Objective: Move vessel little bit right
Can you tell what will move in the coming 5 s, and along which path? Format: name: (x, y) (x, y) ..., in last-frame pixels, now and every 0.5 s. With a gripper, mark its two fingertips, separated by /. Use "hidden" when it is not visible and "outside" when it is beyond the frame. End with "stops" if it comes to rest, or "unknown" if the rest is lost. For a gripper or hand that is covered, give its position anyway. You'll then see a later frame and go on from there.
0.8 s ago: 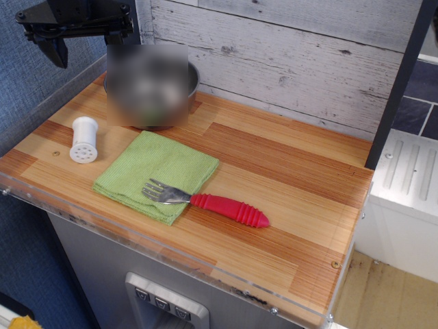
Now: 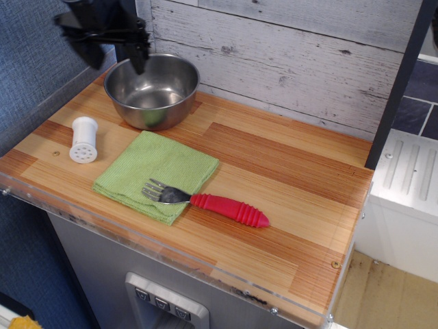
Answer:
steel bowl: (152, 92) (152, 92) (152, 92) (152, 92) (152, 92) (152, 92) (149, 93) (151, 83) (157, 66) (195, 71) (242, 100)
black robot gripper: (97, 68)/(140, 73) (148, 69)/(183, 82) (177, 73)/(208, 92) (173, 82)/(205, 102) (169, 90)/(203, 112) (167, 102)/(193, 119) (169, 110)/(183, 121) (175, 100)/(184, 111) (180, 85)/(188, 97) (217, 95)/(224, 109) (260, 127)/(264, 143)

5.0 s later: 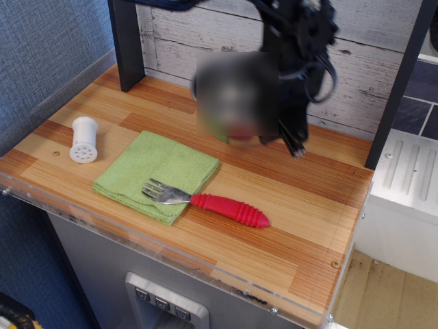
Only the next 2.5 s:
steel bowl: (242, 100) (271, 142) (277, 151) stops
black robot gripper: (260, 127)/(264, 143) (286, 169)/(289, 186) (287, 183)/(294, 202) (281, 177)/(296, 216) (288, 145)/(306, 194) (290, 125)/(307, 177)

